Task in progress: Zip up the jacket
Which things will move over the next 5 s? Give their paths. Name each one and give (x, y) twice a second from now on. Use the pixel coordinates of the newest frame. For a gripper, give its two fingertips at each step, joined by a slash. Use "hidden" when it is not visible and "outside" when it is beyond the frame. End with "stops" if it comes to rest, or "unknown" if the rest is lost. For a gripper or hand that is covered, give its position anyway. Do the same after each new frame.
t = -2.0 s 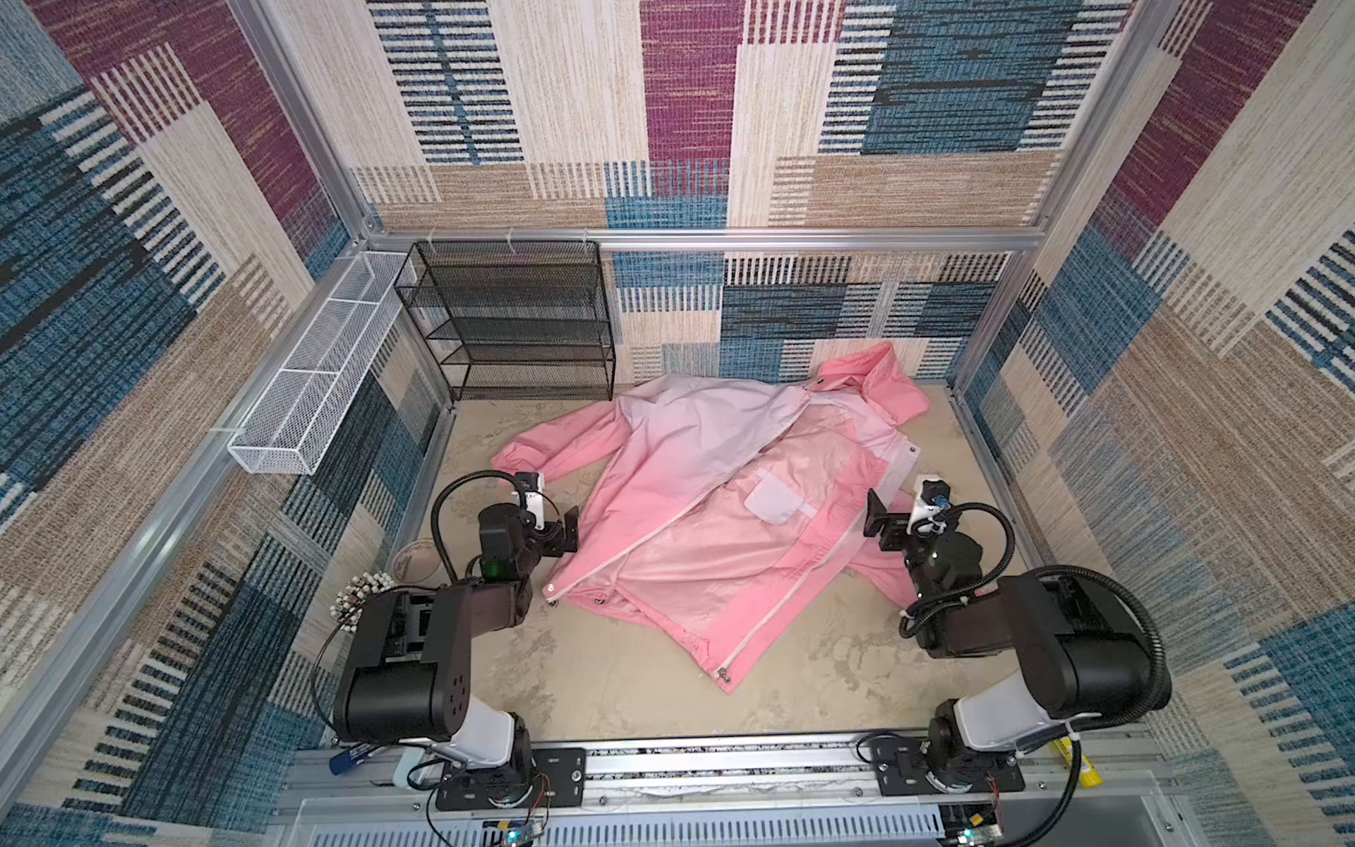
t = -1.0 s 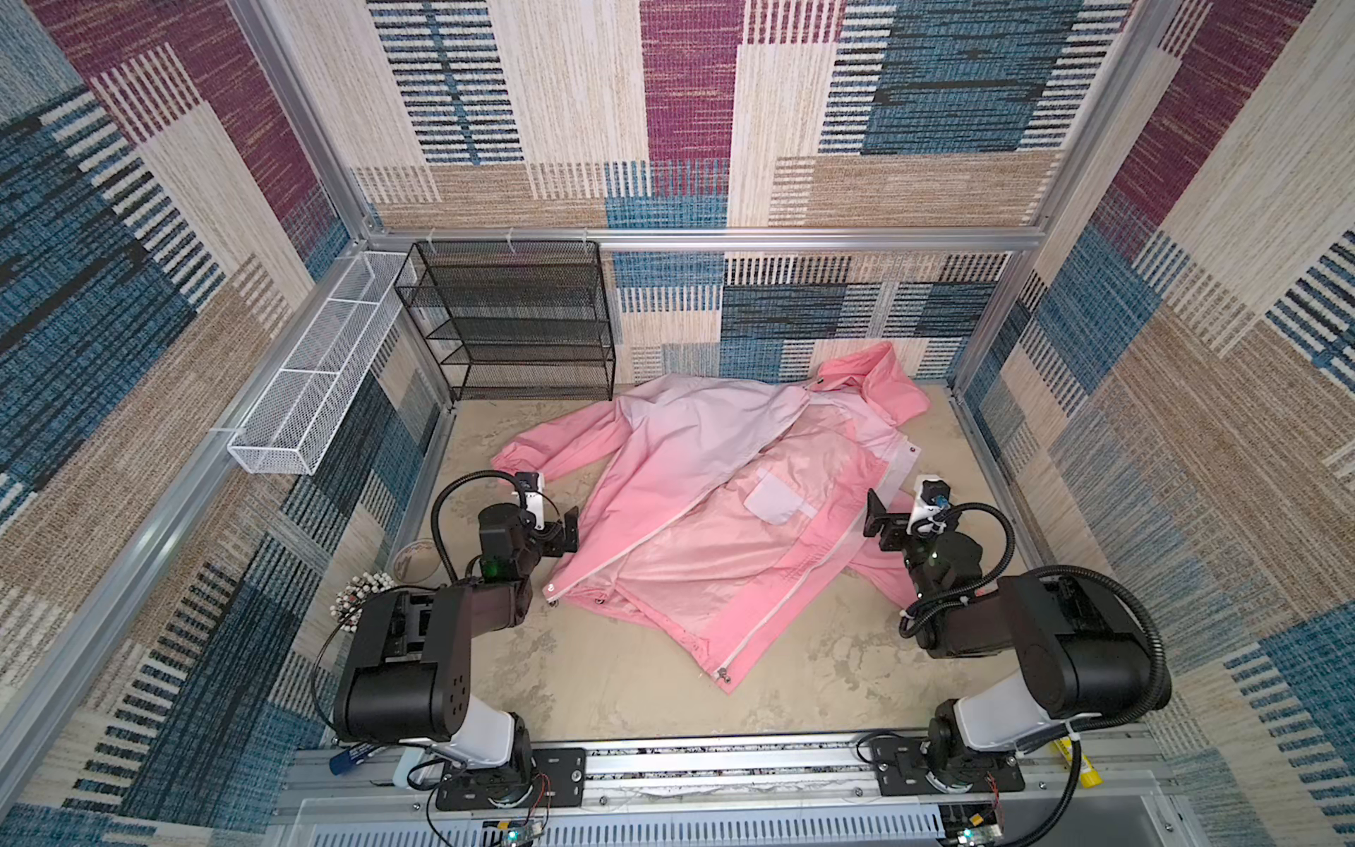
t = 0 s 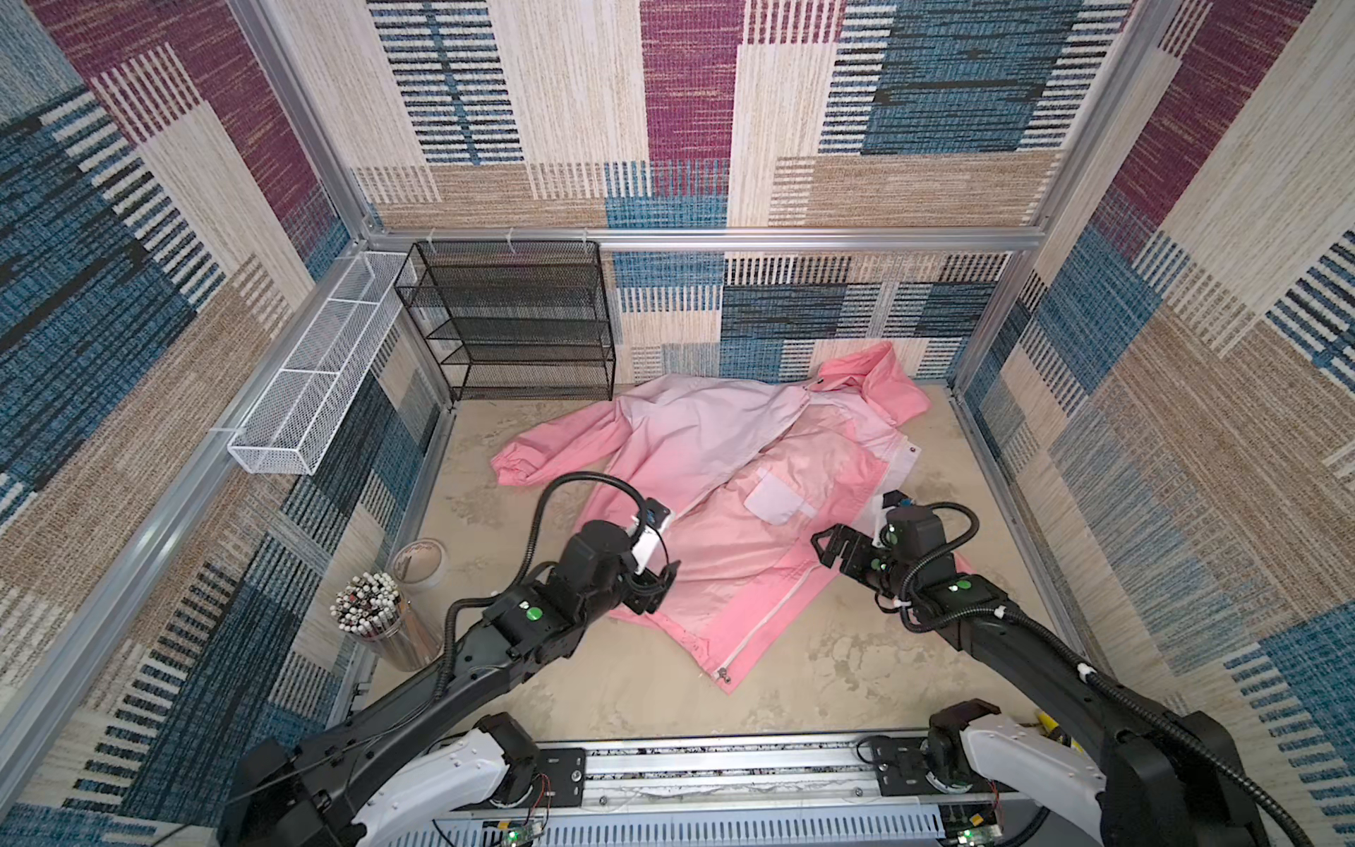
robot's left gripper: (641, 535)/(678, 564) (679, 581)/(713, 606) (686, 588)/(720, 610) (697, 596)/(729, 619) (697, 597)/(731, 619) (711, 595)/(742, 617) (708, 607)/(739, 629) (703, 609)/(734, 632) (703, 611)/(733, 633) (717, 615)/(745, 638) (726, 629)/(749, 652)
robot's right gripper: (814, 539)/(854, 560) (777, 585)/(796, 604) (773, 579)/(790, 596) (775, 584)/(789, 599) (776, 586)/(788, 599) (780, 573)/(780, 574) (795, 587)/(804, 597) (791, 582)/(797, 589) (776, 582)/(783, 590) (769, 571)/(770, 572) (768, 566)/(769, 567)

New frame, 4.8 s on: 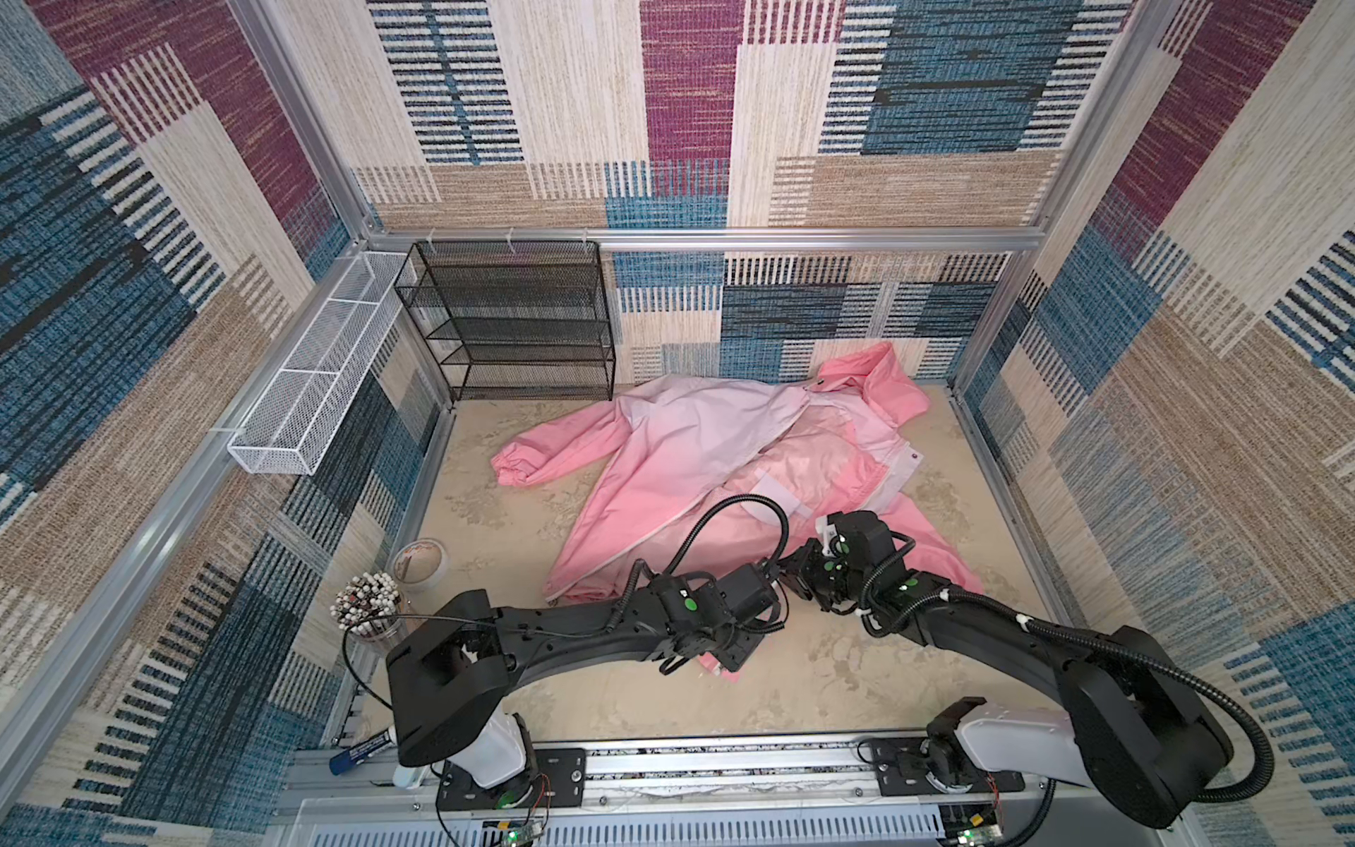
robot's left gripper: (727, 621)/(751, 643) (722, 631)/(733, 641) (724, 636)/(725, 636) (750, 572)/(750, 572) (752, 527)/(753, 526) (754, 501)/(755, 501) (755, 494)/(756, 494) (752, 498)/(753, 498) (747, 499)/(748, 499) stops
robot's right gripper: (768, 568)/(769, 569) (768, 565)/(769, 566) (771, 555)/(782, 573) (784, 548)/(793, 580) (754, 555)/(764, 587) (764, 533)/(760, 570) (731, 509)/(718, 547) (772, 491)/(749, 527) (777, 493)/(761, 517) (752, 498)/(748, 511) (744, 515)/(743, 526)

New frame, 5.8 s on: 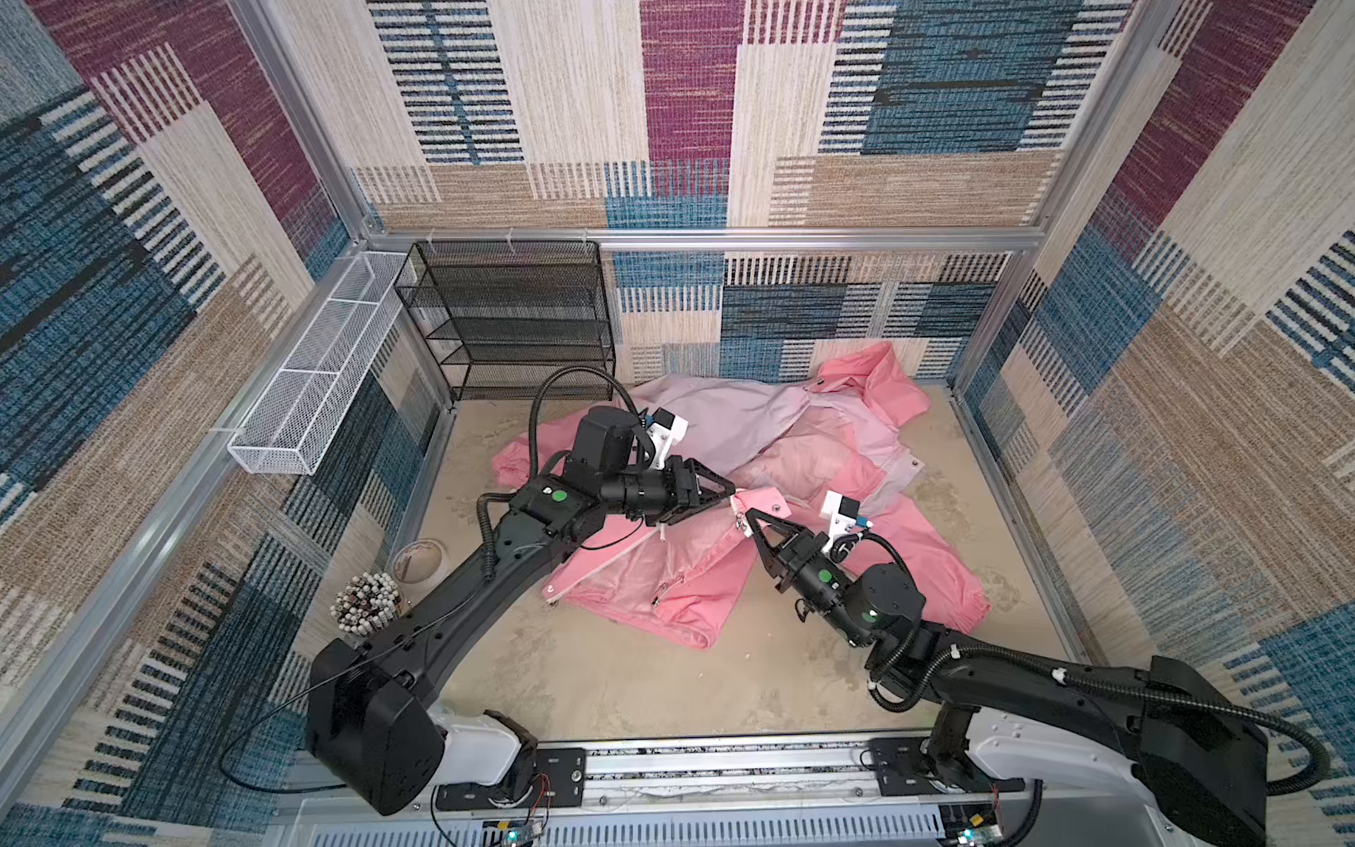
robot's left gripper: (718, 497)/(733, 488) (554, 566)/(579, 550) (533, 600)/(553, 575) (556, 594)/(567, 573) (555, 588)/(567, 567) (550, 595)/(565, 573) (561, 587)/(573, 571) (567, 590)/(579, 576) (561, 591)/(576, 574) (569, 585)/(572, 582) (568, 594)/(582, 576)
robot's right gripper: (748, 513)/(747, 514) (797, 507)/(796, 508) (794, 516)/(794, 517) (794, 516)/(794, 516) (786, 514)/(786, 515) stops

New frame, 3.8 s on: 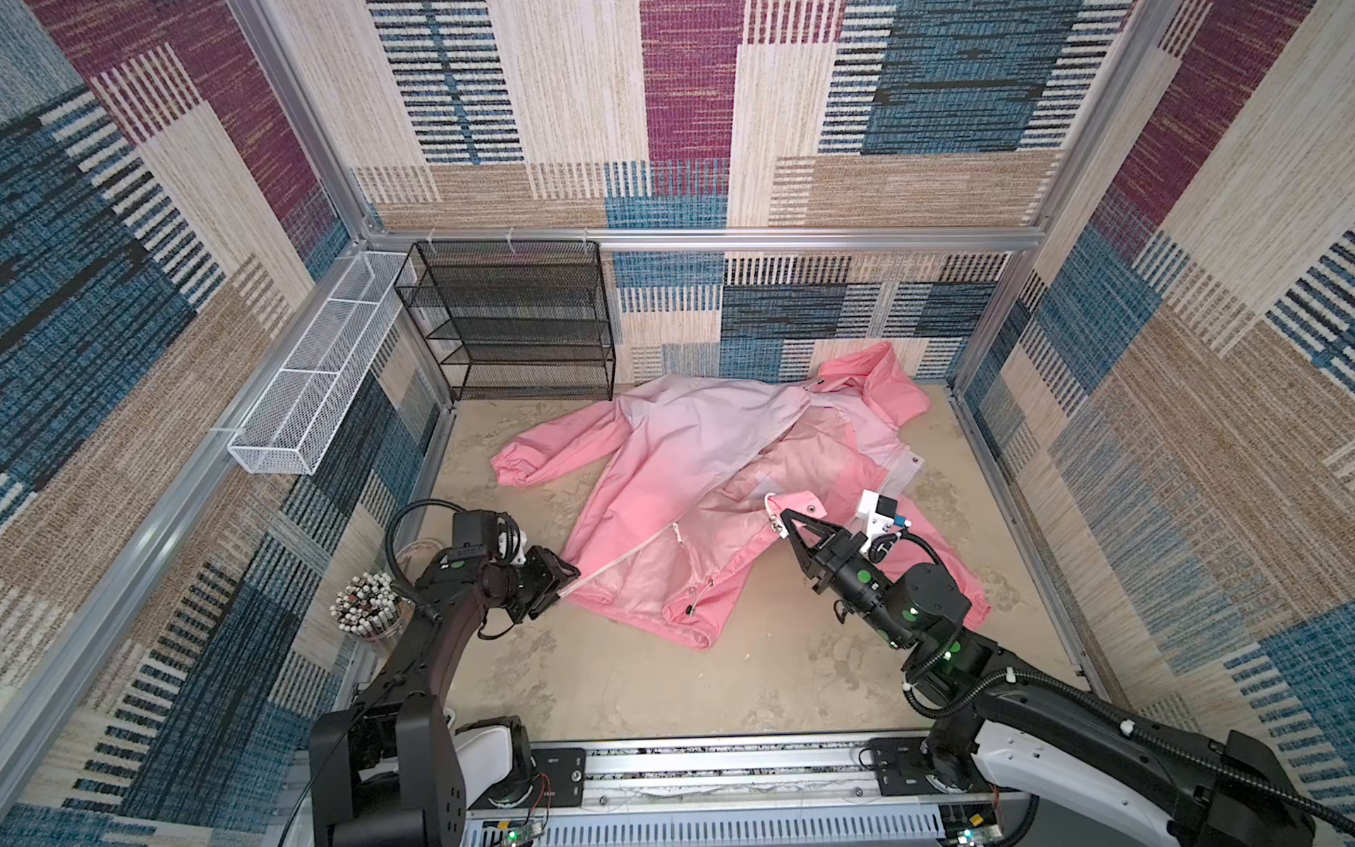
robot's left gripper: (564, 591)/(579, 573) (565, 589)/(572, 581) (567, 590)/(582, 573) (563, 596)/(576, 576) (562, 583)/(566, 575) (589, 547)/(590, 545) (642, 457)/(643, 456) (687, 554)/(713, 536) (672, 614)/(704, 592) (710, 615)/(740, 592) (724, 608)/(745, 585)
robot's right gripper: (782, 514)/(782, 515) (782, 514)/(782, 515) (782, 514)/(782, 515) (784, 513)/(783, 515) (783, 511)/(783, 512) (780, 507)/(780, 508) (795, 465)/(795, 465) (859, 466)/(859, 467) (859, 470)/(859, 471) (863, 484)/(864, 485) (879, 494)/(879, 495)

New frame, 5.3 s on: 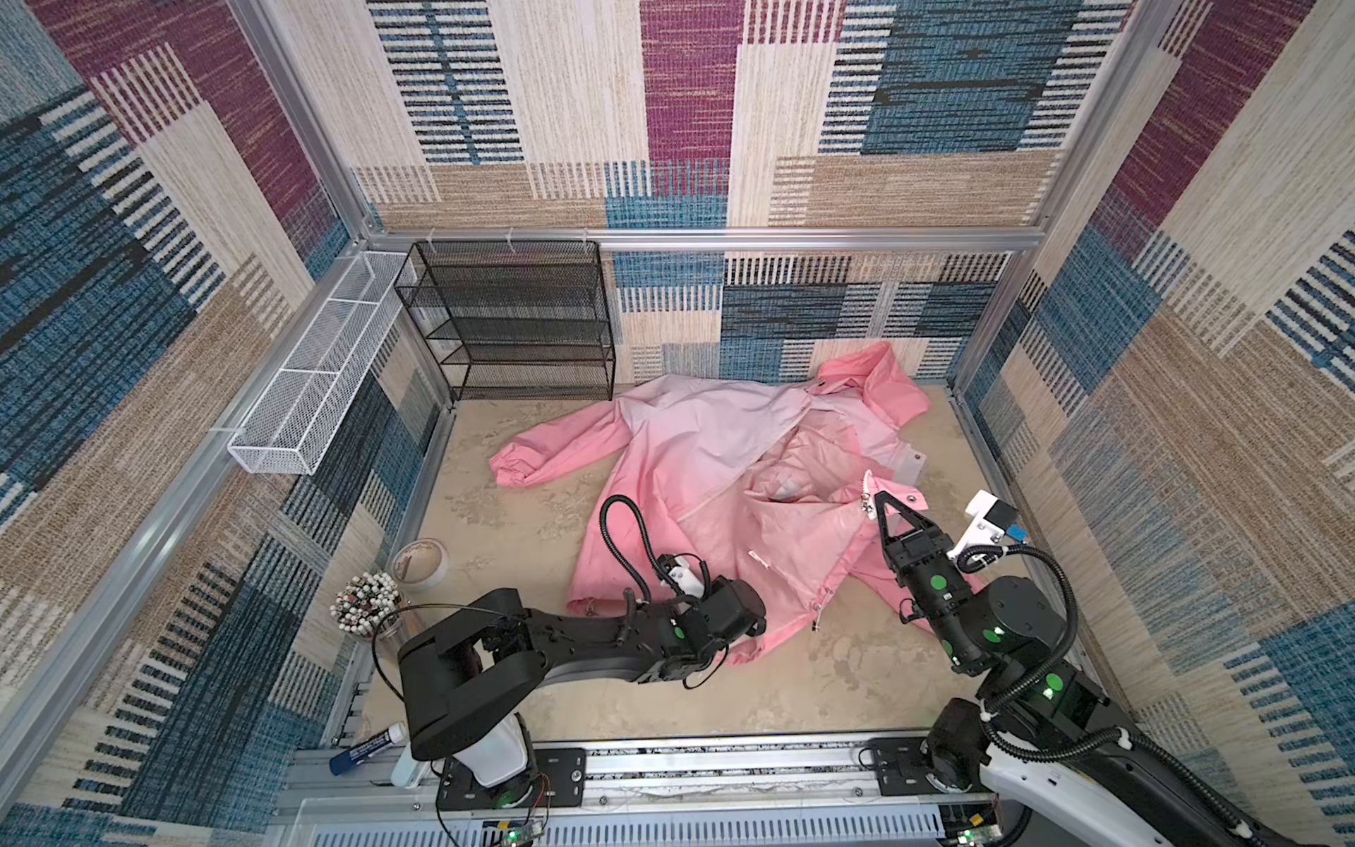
pink jacket: (743, 500) (743, 500) (743, 500) (743, 500) (743, 500) (742, 499) (747, 499) (757, 513) (767, 528) (772, 511) (769, 503)
robot's left gripper: (720, 601)/(736, 584) (715, 597)/(729, 582) (721, 597)/(731, 586) (712, 595)/(719, 586) (711, 592)/(717, 586) (716, 556)/(717, 556) (733, 465)/(733, 465) (741, 411)/(741, 411) (713, 386)/(713, 386) (710, 335)/(711, 335) (726, 330)/(726, 330)
robot's right gripper: (877, 495)/(877, 496) (872, 495)/(872, 496) (876, 496)/(876, 497) (875, 497)/(875, 498) (873, 498)/(873, 499) (860, 501)/(860, 502) (858, 478)/(858, 478) (858, 435)/(857, 434) (792, 406)/(792, 405) (786, 348)/(786, 347) (794, 329)/(794, 328)

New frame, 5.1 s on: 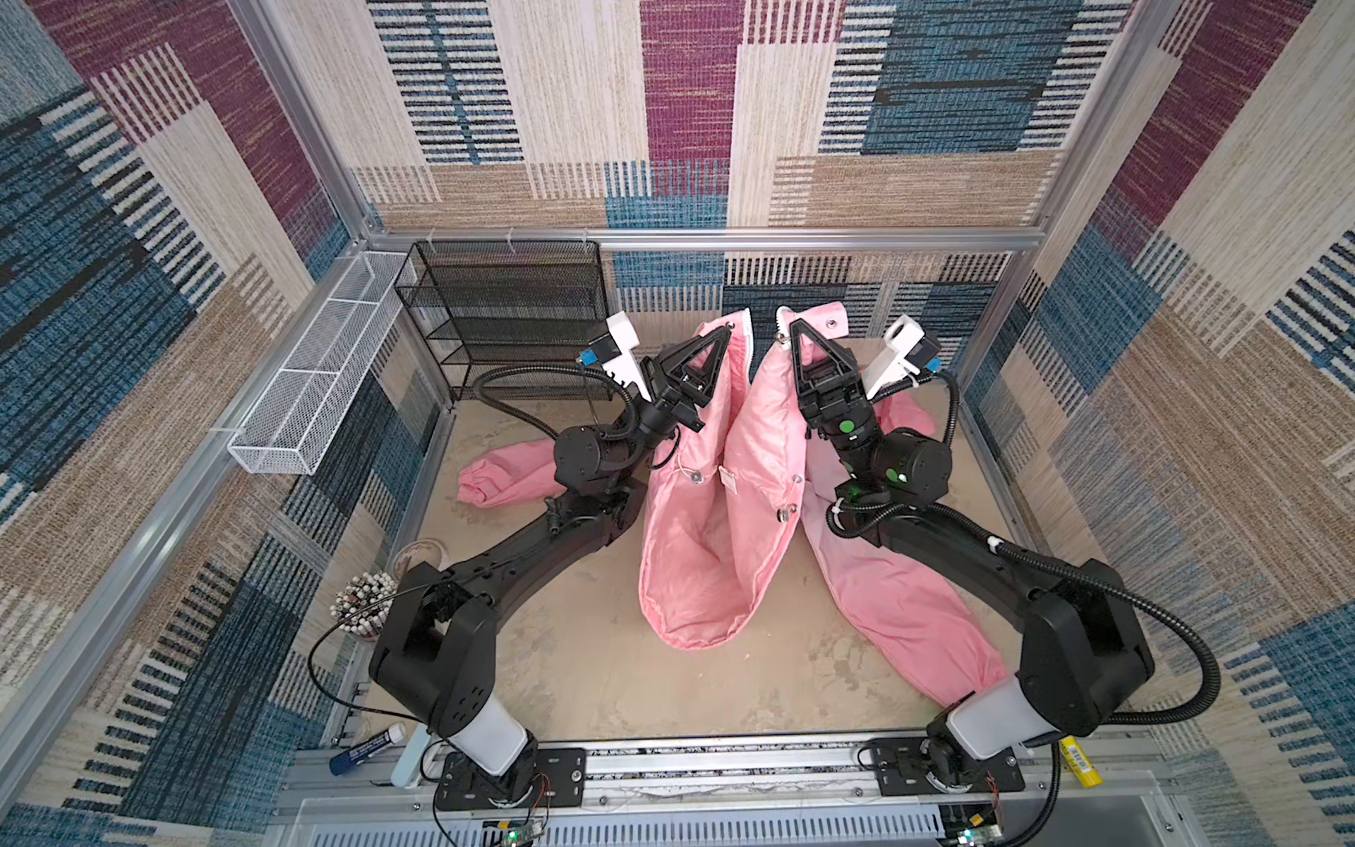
robot's left gripper: (725, 329)/(725, 329) (724, 309)/(724, 309) (740, 303)/(740, 303) (753, 299)/(753, 299) (754, 296)/(754, 297) (750, 295)/(750, 296) (756, 297)/(756, 297) (760, 299)/(760, 300) (763, 306)/(764, 306) (766, 314)/(767, 314) (767, 318)/(767, 318)
robot's right gripper: (797, 322)/(797, 320) (798, 294)/(798, 292) (800, 289)/(799, 287) (807, 287)/(806, 286) (806, 286)/(805, 285) (805, 285)/(804, 284) (804, 283)/(803, 283) (804, 282)/(803, 281) (805, 283)/(804, 282) (808, 290)/(807, 289) (808, 295)/(808, 294)

